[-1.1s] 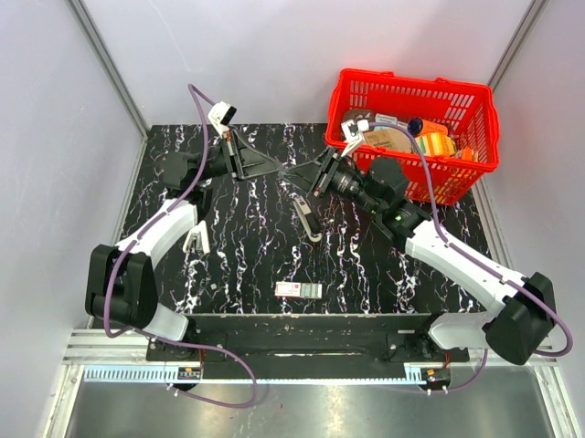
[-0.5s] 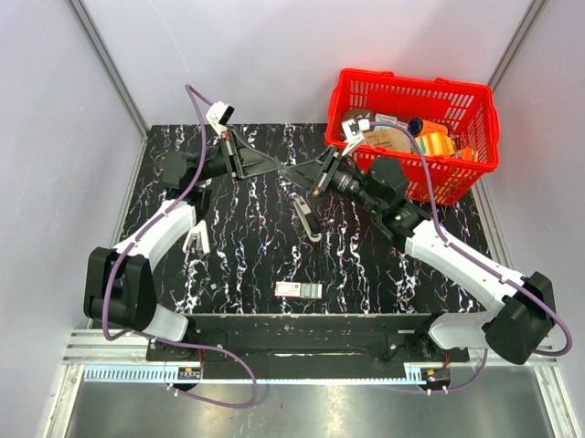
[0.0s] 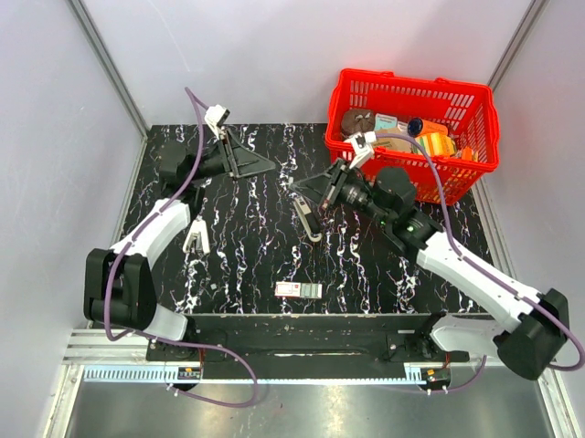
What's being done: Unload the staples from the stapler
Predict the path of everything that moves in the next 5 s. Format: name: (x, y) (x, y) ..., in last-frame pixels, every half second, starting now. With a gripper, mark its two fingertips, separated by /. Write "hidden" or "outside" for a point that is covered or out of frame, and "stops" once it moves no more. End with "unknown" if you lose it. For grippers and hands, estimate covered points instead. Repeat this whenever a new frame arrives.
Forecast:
thin metal staple strip: (291, 183) (316, 232) hidden hidden hidden hidden hidden hidden hidden hidden (312, 291)
left gripper: (275, 168)/(275, 164) (275, 204)/(280, 199) (260, 250)/(272, 241) (255, 255)/(268, 245) (255, 255)/(268, 245) (256, 256)/(269, 247) (255, 257)/(268, 248) (255, 257)/(268, 248) (257, 261)/(269, 252) stops
right gripper: (291, 188)/(292, 184) (318, 242)/(319, 239) (323, 281)/(325, 277) (309, 292)/(311, 287) (309, 293)/(311, 287) (309, 294)/(311, 288) (309, 294)/(311, 288) (309, 294)/(311, 288) (309, 294)/(311, 288) (309, 294)/(311, 288) (308, 284)/(311, 278)

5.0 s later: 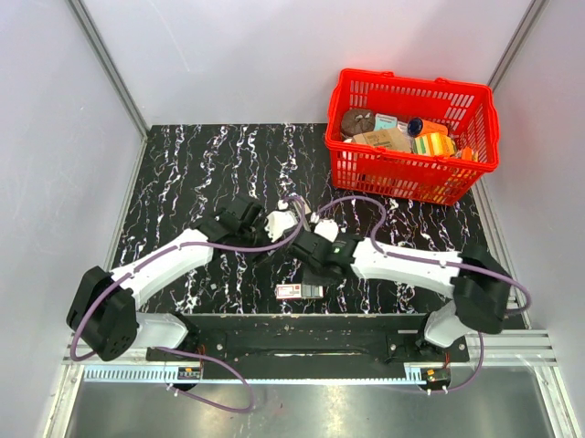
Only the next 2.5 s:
left gripper: (257, 265)/(271, 255) (269, 281)/(275, 275) (275, 292)/(278, 286) (276, 294)/(279, 287) (279, 293)/(281, 285) (276, 279)/(280, 272)
right gripper: (308, 283)/(311, 277) (322, 289)/(324, 284) (324, 291)/(326, 287) (319, 292)/(321, 288) (308, 289)/(309, 285) (309, 289)/(309, 285)

